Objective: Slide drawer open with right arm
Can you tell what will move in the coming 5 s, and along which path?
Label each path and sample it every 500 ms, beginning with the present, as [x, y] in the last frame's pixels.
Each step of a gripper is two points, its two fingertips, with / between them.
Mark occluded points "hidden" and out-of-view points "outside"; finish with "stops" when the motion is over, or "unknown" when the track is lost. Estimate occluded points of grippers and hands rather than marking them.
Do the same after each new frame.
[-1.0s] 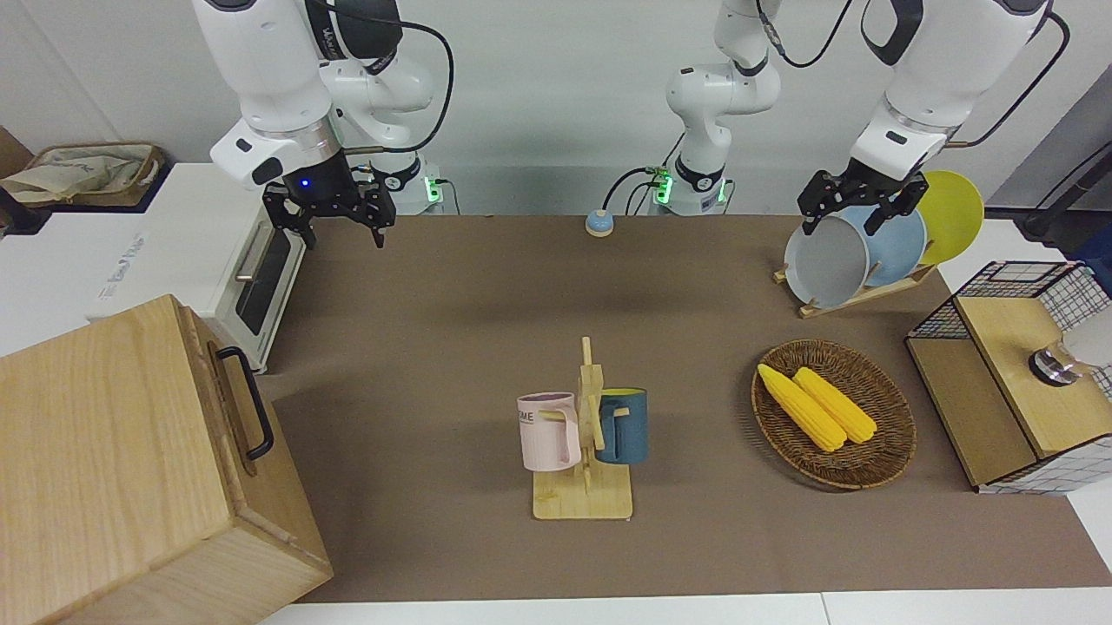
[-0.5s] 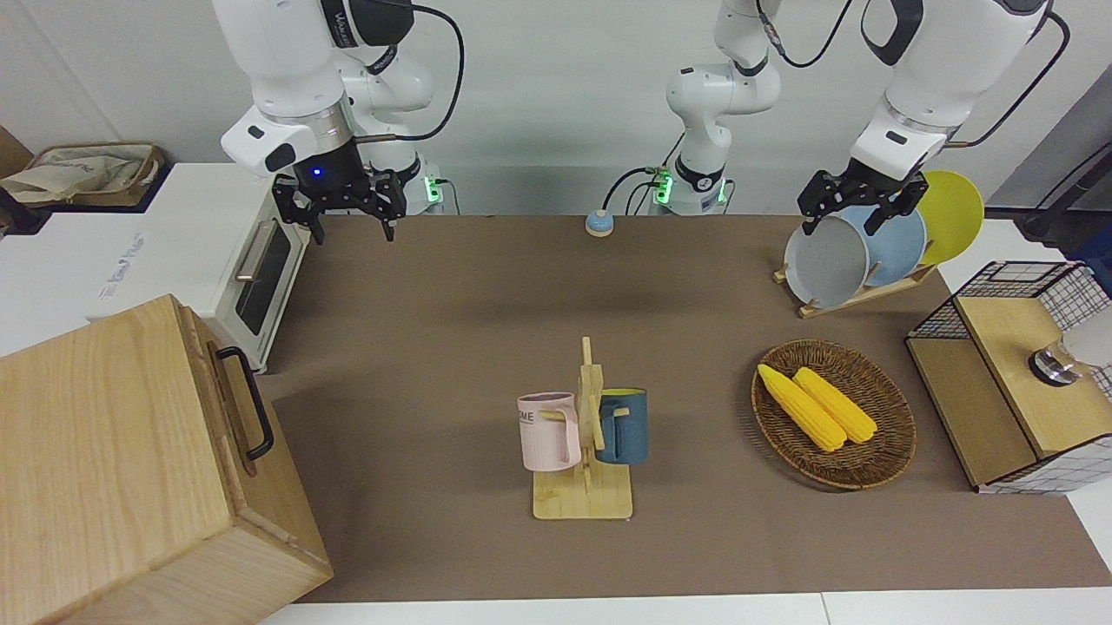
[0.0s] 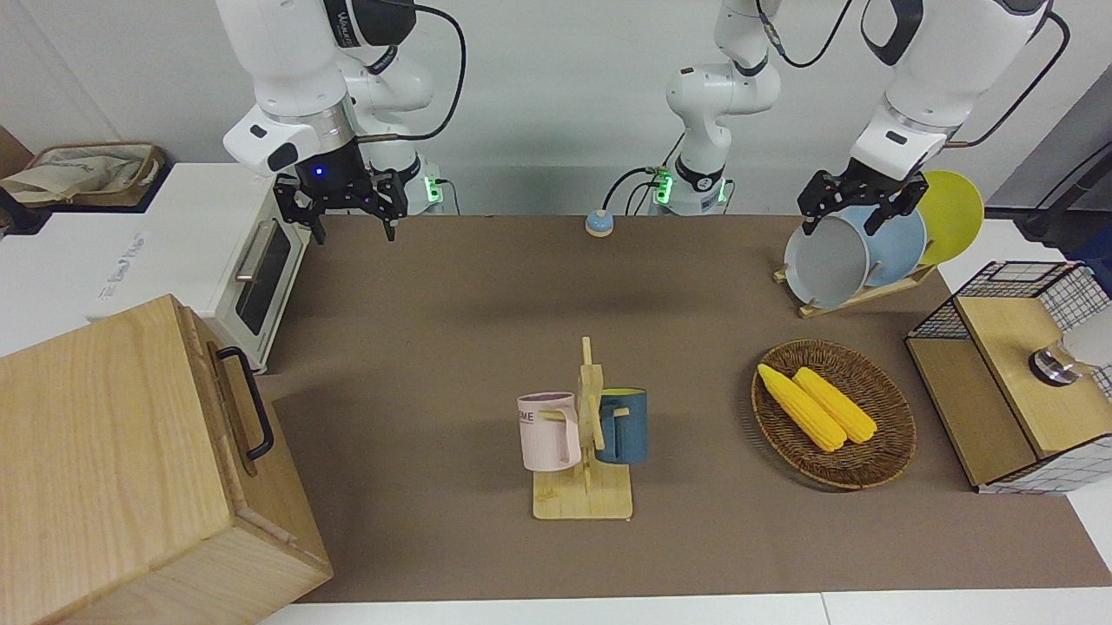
wooden drawer with black handle: [139, 462] [139, 462] [139, 462] [139, 462] [139, 462] [139, 462] [139, 462] [139, 462] [139, 462] [144, 460] [171, 448]
robot's right gripper: [326, 240]/[390, 237] [308, 240]/[374, 240] [301, 231]/[371, 240] [299, 255]/[361, 272] [277, 297]/[327, 317] [278, 339]/[316, 363] [267, 363]/[300, 390] [235, 378]/[265, 409] [233, 391]/[246, 405] [238, 394]/[243, 400] [272, 379]/[276, 385]

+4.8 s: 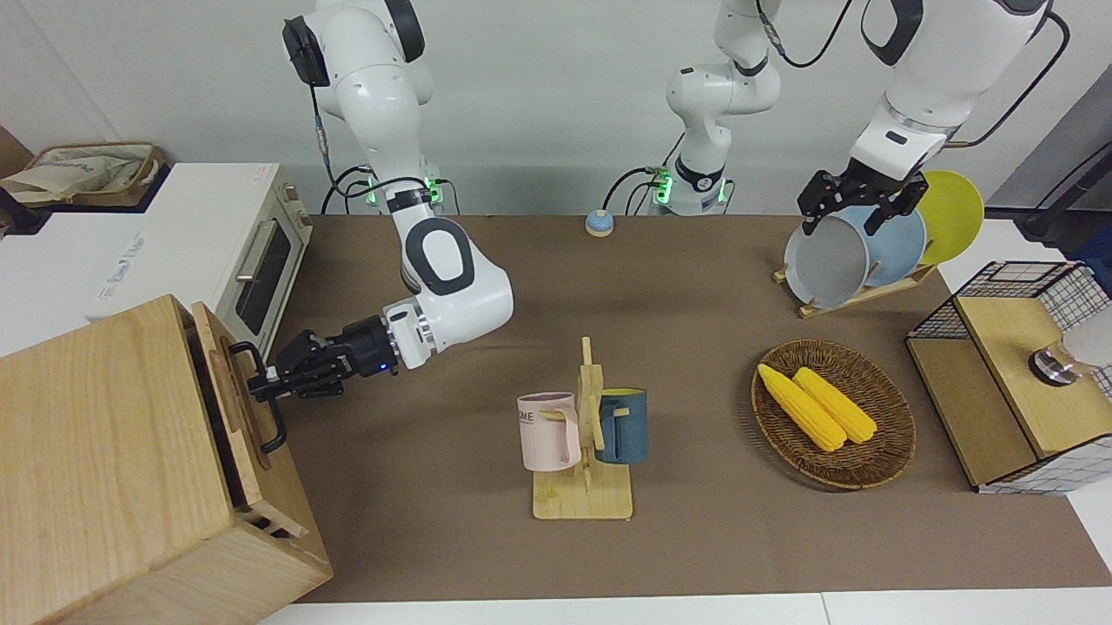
wooden drawer with black handle: [151, 457] [201, 434] [251, 412] [298, 390] [314, 382] stops
robot's right gripper: [249, 389]/[254, 395] [314, 361]/[318, 367] [365, 338]/[368, 345] [414, 314]/[417, 320] [425, 309]/[427, 315] [422, 300]/[428, 317] [433, 284]/[444, 319] [462, 270]/[476, 304] [463, 246]/[498, 273] [432, 219]/[487, 239] [375, 215]/[439, 231]

